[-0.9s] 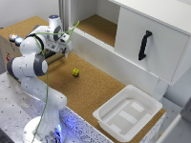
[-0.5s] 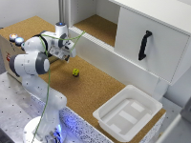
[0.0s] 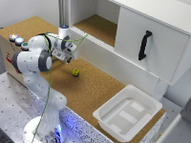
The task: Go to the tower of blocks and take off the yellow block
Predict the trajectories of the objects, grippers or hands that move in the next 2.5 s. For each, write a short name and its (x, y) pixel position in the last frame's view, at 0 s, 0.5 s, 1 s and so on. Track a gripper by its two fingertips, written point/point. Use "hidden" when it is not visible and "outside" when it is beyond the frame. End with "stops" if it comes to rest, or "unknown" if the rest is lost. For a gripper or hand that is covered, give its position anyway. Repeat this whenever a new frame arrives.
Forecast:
yellow block: (76, 72) (76, 72) (76, 73) (80, 79) stops
gripper: (68, 60)/(66, 59) (69, 63)/(69, 63) (75, 66)/(75, 66) (87, 72)/(87, 72) (89, 74)/(89, 73) (90, 75)/(86, 70)

